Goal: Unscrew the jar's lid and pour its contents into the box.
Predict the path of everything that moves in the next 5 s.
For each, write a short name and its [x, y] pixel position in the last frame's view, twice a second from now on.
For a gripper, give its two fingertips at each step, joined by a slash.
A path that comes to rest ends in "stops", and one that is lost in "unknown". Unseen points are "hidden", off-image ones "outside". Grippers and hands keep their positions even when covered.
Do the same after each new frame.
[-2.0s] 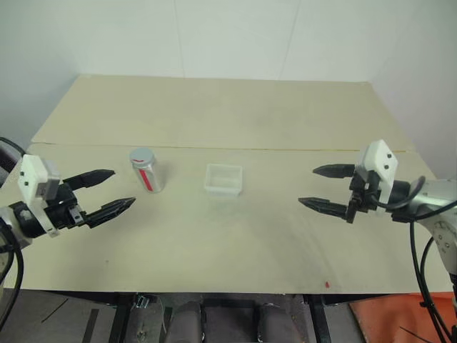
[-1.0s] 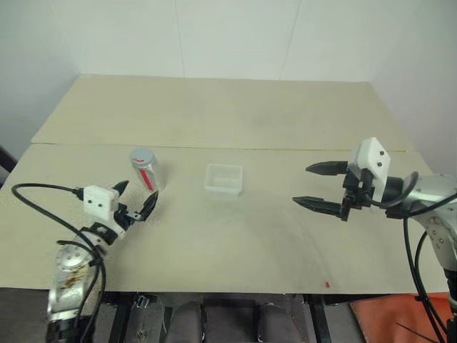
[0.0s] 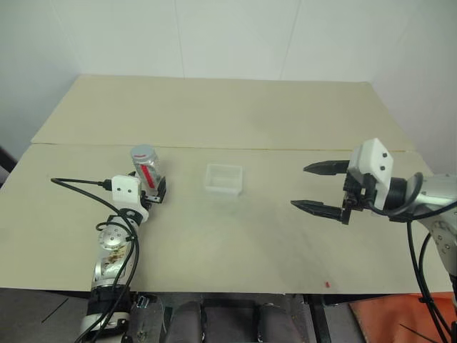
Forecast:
silver jar with red stripe: [148, 170] [149, 172] [156, 171] [182, 164] [198, 162] [211, 159] [211, 161] [219, 187] [219, 192] [213, 171] [206, 151]
grey lid with red mark: [143, 153] [144, 156] [153, 155] [180, 145] [196, 140] [209, 135] [210, 137] [219, 165] [219, 169] [212, 150] [204, 131]
left gripper: [135, 171]/[164, 176] [139, 164]/[171, 168] [146, 164]/[173, 169] [178, 155]/[198, 171] [198, 152]/[213, 174] [215, 150]/[225, 177] [214, 152]/[224, 179] [228, 179]/[231, 212] [230, 184]/[229, 217] [216, 163]/[226, 191] [202, 143]/[222, 164]
right gripper: [303, 169]/[290, 202] [303, 169]/[290, 202] [292, 166]/[280, 200] [258, 147]/[244, 180] [230, 132]/[212, 161] [206, 121]/[186, 146] [201, 126]/[189, 148] [198, 154]/[207, 186] [183, 171]/[203, 212] [197, 145]/[193, 178] [211, 118]/[184, 144]

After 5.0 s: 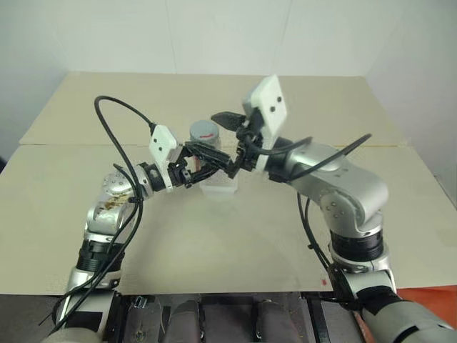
silver jar with red stripe: [206, 151] [209, 154] [209, 158] [210, 179] [217, 190] [198, 166] [198, 154] [208, 150] [207, 150] [206, 159] [217, 173]
grey lid with red mark: [204, 131] [207, 134] [208, 138] [211, 156] [221, 166] [196, 143] [196, 132] [206, 129] [206, 129] [204, 137] [216, 149]
left gripper: [202, 143]/[222, 164] [204, 145]/[225, 166] [206, 149]/[225, 172] [216, 169]/[223, 200] [225, 179]/[227, 215] [203, 158]/[214, 188] [197, 146]/[215, 170] [202, 143]/[224, 162] [201, 143]/[223, 162] [202, 152]/[225, 172] [221, 164]/[235, 192]
right gripper: [211, 118]/[184, 144] [209, 116]/[184, 137] [202, 122]/[184, 141] [193, 139]/[189, 168] [195, 152]/[206, 188] [205, 130]/[196, 171] [214, 118]/[194, 146] [213, 116]/[185, 137] [208, 116]/[185, 134] [199, 124]/[183, 146] [202, 135]/[197, 169]

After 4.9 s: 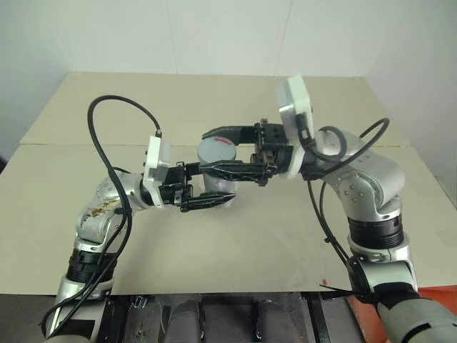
silver jar with red stripe: [218, 176] [212, 163] [191, 141] [199, 142] [199, 142] [195, 138] [194, 137] [193, 139] [194, 140] [198, 141] [202, 142]
grey lid with red mark: [217, 152] [209, 138] [189, 120] [199, 121] [200, 120] [195, 117] [193, 116] [193, 118] [193, 119] [198, 120] [202, 121]
left gripper: [223, 166]/[236, 195] [213, 153]/[230, 182] [184, 134]/[211, 146] [189, 136]/[215, 148] [189, 135]/[215, 147] [186, 131]/[213, 144] [184, 131]/[212, 144] [185, 132]/[213, 145] [186, 133]/[213, 146] [189, 134]/[217, 148] [192, 135]/[220, 149]
right gripper: [201, 136]/[198, 168] [204, 131]/[193, 171] [238, 110]/[211, 129] [217, 108]/[188, 128] [213, 109]/[184, 126] [218, 107]/[189, 127] [221, 106]/[191, 127] [237, 109]/[208, 127] [237, 105]/[209, 127] [225, 103]/[196, 125] [217, 101]/[187, 124]

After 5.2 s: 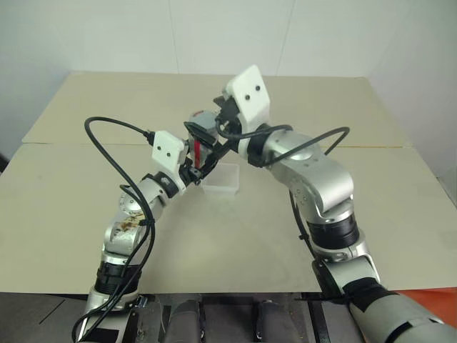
silver jar with red stripe: [204, 142] [202, 142] [198, 141] [199, 141] [199, 143] [200, 146] [186, 148] [157, 132] [162, 134] [179, 136] [201, 134]
grey lid with red mark: [204, 121] [202, 120] [197, 119] [198, 119] [198, 120] [199, 120] [218, 99] [271, 137] [282, 175] [283, 178] [286, 179]
left gripper: [193, 136]/[221, 150] [193, 135]/[220, 150] [189, 134]/[217, 148] [190, 134]/[218, 149] [192, 137]/[219, 152] [194, 140]/[220, 155] [181, 142]/[207, 158] [154, 128]/[182, 144] [159, 128]/[185, 145] [176, 130]/[196, 138] [197, 128]/[209, 120]
right gripper: [214, 101]/[184, 123] [227, 105]/[197, 127] [245, 104]/[216, 125] [240, 106]/[212, 130] [225, 108]/[201, 129] [210, 109]/[189, 128] [221, 88]/[201, 105] [274, 123]/[256, 137] [288, 159]/[268, 174] [292, 162]/[275, 182] [295, 163]/[286, 191]

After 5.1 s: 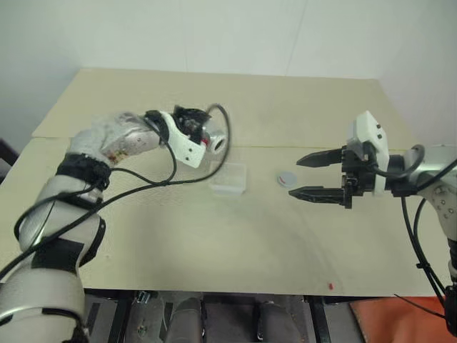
silver jar with red stripe: [205, 134] [215, 128] [228, 131] [204, 138] [202, 126] [215, 144] [233, 142] [223, 134] [201, 129] [182, 136] [177, 156]
left gripper: [201, 127]/[211, 116] [217, 119]/[229, 116] [232, 119]/[244, 124] [202, 132]/[217, 136] [195, 125]/[216, 139] [212, 138]/[226, 137] [235, 131]/[247, 136] [226, 121]/[239, 124] [198, 121]/[218, 130] [174, 131]/[199, 142] [167, 150]/[194, 156]
right gripper: [296, 164]/[288, 192] [292, 155]/[282, 184] [287, 149]/[275, 178] [286, 150]/[273, 177] [286, 152]/[273, 177] [286, 151]/[272, 176] [285, 144]/[270, 171] [284, 144]/[269, 170] [282, 141]/[267, 164] [284, 142]/[268, 163] [288, 146]/[272, 167]

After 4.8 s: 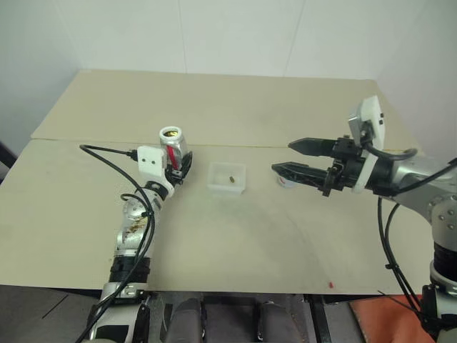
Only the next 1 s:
silver jar with red stripe: [175, 150] [180, 165] [178, 166]
left gripper: [165, 144]/[192, 151] [169, 159]/[198, 164] [164, 174]/[191, 186]
right gripper: [288, 145]/[271, 166] [289, 146]/[273, 169] [287, 154]/[271, 176]

